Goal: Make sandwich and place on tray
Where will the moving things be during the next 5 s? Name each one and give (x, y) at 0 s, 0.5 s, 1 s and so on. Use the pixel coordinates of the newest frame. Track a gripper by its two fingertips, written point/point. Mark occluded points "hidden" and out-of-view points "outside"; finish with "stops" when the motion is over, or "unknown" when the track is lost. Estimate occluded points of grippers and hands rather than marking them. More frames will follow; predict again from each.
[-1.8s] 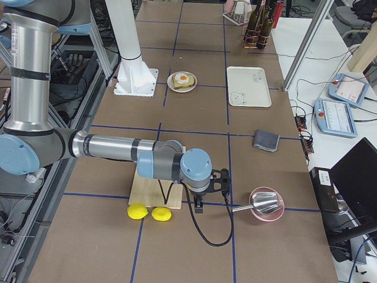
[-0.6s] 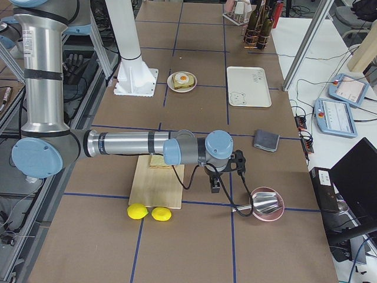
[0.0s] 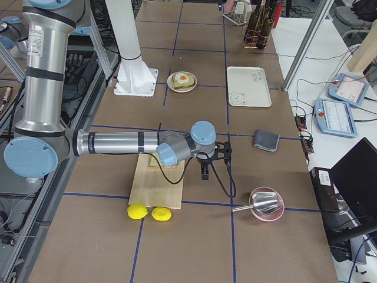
plain bread slice: (161, 160) (161, 160) (161, 160) (161, 160) (161, 160) (161, 160) (162, 155) (163, 148) hidden hidden hidden
robot's left gripper: (220, 8)/(219, 12) (215, 20)/(216, 22) (213, 26)/(215, 28) (213, 28)/(215, 29) stops
robot's right gripper: (205, 157)/(205, 176) (185, 151)/(183, 169) (174, 154)/(172, 170) (168, 155)/(166, 170) (165, 158)/(163, 171) (164, 161)/(162, 169) (163, 165)/(163, 166) (165, 157)/(165, 158) (169, 140)/(169, 140) (181, 116)/(181, 116) (192, 90)/(192, 91)

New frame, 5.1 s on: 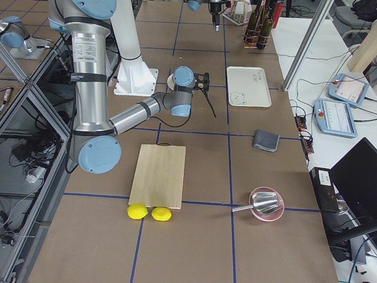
robot's left gripper: (214, 30)/(216, 32) (214, 30)/(216, 33) (214, 31)/(217, 34) (215, 32)/(217, 35) (215, 33)/(217, 35) (211, 40)/(213, 43) (199, 53)/(202, 56) (189, 63)/(191, 66) (182, 68)/(183, 71) (179, 71)/(180, 74) (178, 74)/(178, 76)
robot's right gripper: (192, 87)/(192, 88) (182, 78)/(182, 79) (178, 76)/(178, 76) (179, 76)/(179, 76) (182, 78)/(182, 80) (186, 77)/(185, 87) (192, 80)/(190, 92) (197, 84)/(196, 95) (199, 87)/(199, 99) stops

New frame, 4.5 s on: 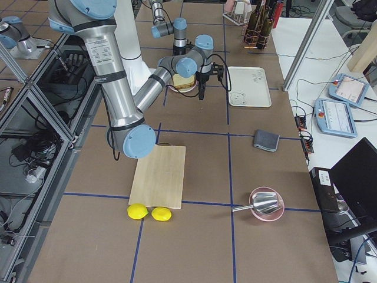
plain bread slice: (184, 80) (184, 80) (183, 81) (185, 77) (187, 73) (201, 71) (219, 70) (232, 70) (240, 74) (248, 77) (253, 79)
round white plate: (182, 82) (182, 83) (182, 84) (183, 81) (185, 77) (199, 75) (218, 74) (231, 75) (238, 78) (246, 82) (251, 84)
bread slice with fried egg: (183, 81) (183, 82) (183, 83) (184, 80) (186, 76) (200, 74) (218, 74) (231, 75) (239, 78) (246, 81) (250, 84)
robot's left gripper: (179, 72)/(180, 74) (178, 74)/(178, 76) (177, 75)/(178, 76) (178, 74)/(178, 74) (179, 71)/(179, 71) (197, 66)/(197, 66) (213, 65)/(213, 65) (223, 68)/(223, 68) (232, 73)/(233, 73) (237, 76)/(237, 76) (233, 74)/(237, 74)
robot's right gripper: (201, 88)/(201, 100) (201, 89)/(201, 101) (201, 90)/(200, 102) (202, 101)/(203, 113) (204, 115)/(207, 128) (206, 140)/(211, 155) (207, 172)/(213, 191) (206, 181)/(211, 201) stops

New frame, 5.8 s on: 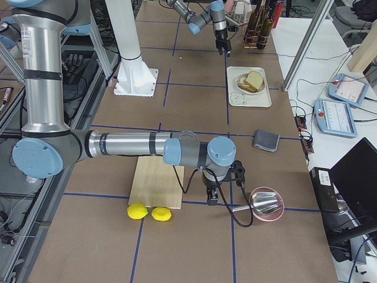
robot's left gripper: (221, 55)/(227, 57) (219, 41)/(223, 44) (225, 23)/(226, 29) (224, 7)/(223, 13) outside/(214, 3) outside stops
robot's right gripper: (207, 179)/(210, 200) (212, 177)/(214, 198) (216, 175)/(216, 196) (216, 172)/(217, 193) stops

